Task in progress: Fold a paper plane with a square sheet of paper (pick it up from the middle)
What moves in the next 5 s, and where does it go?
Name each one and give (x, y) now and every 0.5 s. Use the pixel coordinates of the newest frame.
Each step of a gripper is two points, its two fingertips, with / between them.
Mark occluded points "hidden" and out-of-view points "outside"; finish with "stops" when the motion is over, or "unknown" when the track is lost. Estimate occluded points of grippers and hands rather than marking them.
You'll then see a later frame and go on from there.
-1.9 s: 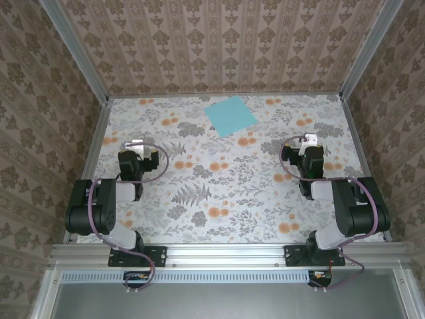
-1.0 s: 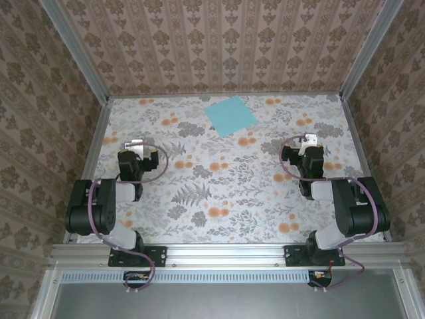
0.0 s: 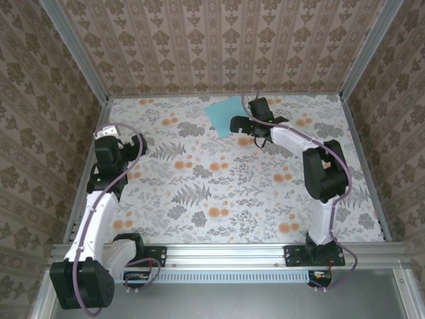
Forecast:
light blue square paper sheet: (230, 116) (230, 116) (230, 116) (236, 134) (240, 162) (241, 167) (246, 169) (258, 186) (261, 191) stops
robot's left gripper: (113, 146)/(137, 137) (123, 149)/(145, 141) (125, 149)/(147, 141) (126, 149)/(149, 142) (129, 148)/(151, 142) (134, 149)/(155, 143) (137, 151)/(158, 145) (141, 154)/(162, 148) (145, 159)/(166, 152) (148, 158)/(168, 152) (151, 158)/(171, 152)
robot's right gripper: (235, 125)/(255, 129) (221, 123)/(238, 127) (220, 126)/(236, 129) (230, 145)/(247, 147) (235, 178)/(253, 180) (228, 158)/(246, 160) (239, 158)/(257, 161) (257, 180)/(277, 188) (254, 190)/(278, 189) (251, 196)/(273, 192) (251, 196)/(271, 193)

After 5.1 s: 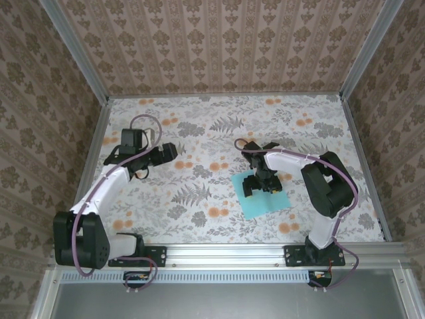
light blue square paper sheet: (260, 191) (246, 185) (235, 181) (225, 178) (225, 179) (228, 180) (231, 181) stops
robot's left gripper: (154, 158)/(173, 152) (176, 162)/(191, 155) (185, 166)/(195, 159) (197, 165)/(204, 158) (204, 174)/(210, 168) (211, 176)/(216, 172) (211, 174)/(216, 171) (211, 170)/(216, 168) (217, 171)/(222, 169) (221, 174)/(224, 174) (220, 175)/(222, 175)
robot's right gripper: (251, 196)/(271, 193) (249, 190)/(259, 190) (225, 178)/(231, 182) (224, 176)/(229, 180) (225, 181)/(234, 187) (230, 182)/(240, 187) (233, 183)/(242, 188) stops

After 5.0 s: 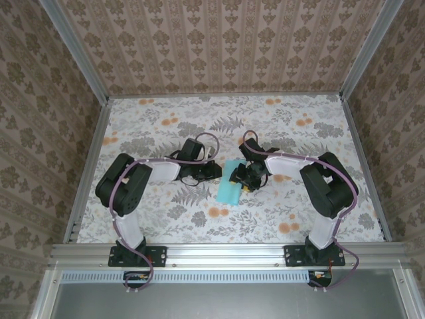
robot's right gripper: (234, 185)/(243, 190) (235, 186)/(243, 190) (234, 185)/(244, 190) (234, 185)/(243, 191) (234, 185)/(243, 191) (234, 185)/(243, 191) (234, 185)/(243, 191) (231, 182)/(243, 188) (240, 180)/(245, 182) (232, 179)/(234, 180) (234, 183)/(235, 183)

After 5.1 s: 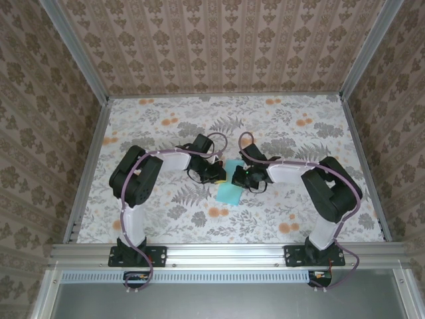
robot's right gripper: (235, 183)/(236, 184) (247, 183)/(248, 184) (237, 178)/(238, 178) (257, 172)/(258, 172) (240, 171)/(240, 171) (248, 167)/(248, 167) (241, 164)/(242, 164) (246, 164)/(247, 164) (247, 166)/(248, 166) (236, 187)/(236, 187) (238, 193)/(238, 193)

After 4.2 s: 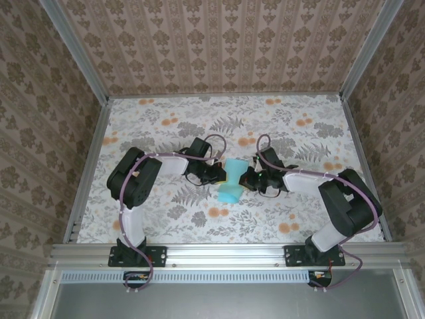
light blue square paper sheet: (233, 180) (233, 181) (233, 181) (233, 181) (233, 181) (229, 180) (220, 178) (228, 179) (237, 182) stops
robot's left gripper: (225, 182)/(225, 182) (225, 182)/(225, 182) (225, 182)/(225, 182) (225, 182)/(225, 182) (225, 182)/(225, 182) (222, 180)/(222, 180) (211, 172)/(211, 172) (199, 163)/(202, 162) (216, 177)/(221, 176) (230, 182)/(230, 182) (224, 184)/(225, 184)
robot's right gripper: (239, 183)/(240, 183) (237, 191)/(237, 191) (240, 197)/(241, 197) (234, 193)/(234, 193) (239, 204)/(239, 204) (242, 175)/(245, 176) (231, 166)/(233, 167) (232, 164)/(233, 165) (257, 178)/(259, 179) (249, 179)/(250, 180) (248, 180)/(249, 181)

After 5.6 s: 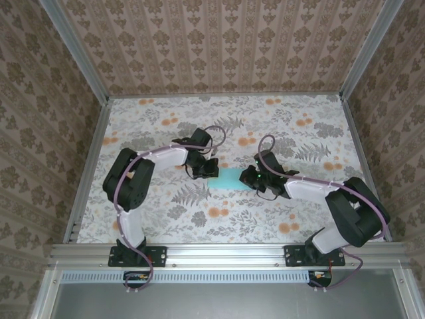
robot's left gripper: (216, 176)/(216, 176) (226, 182)/(226, 182) (227, 184)/(227, 184) (226, 185)/(226, 185) stops
robot's right gripper: (241, 178)/(242, 179) (232, 183)/(232, 183) (233, 186)/(233, 186) (232, 187)/(232, 187) (231, 185)/(231, 185) (235, 186)/(235, 186) (260, 188)/(260, 188) (241, 178)/(241, 178) (239, 185)/(239, 185) (254, 185)/(254, 185) (240, 177)/(240, 177)

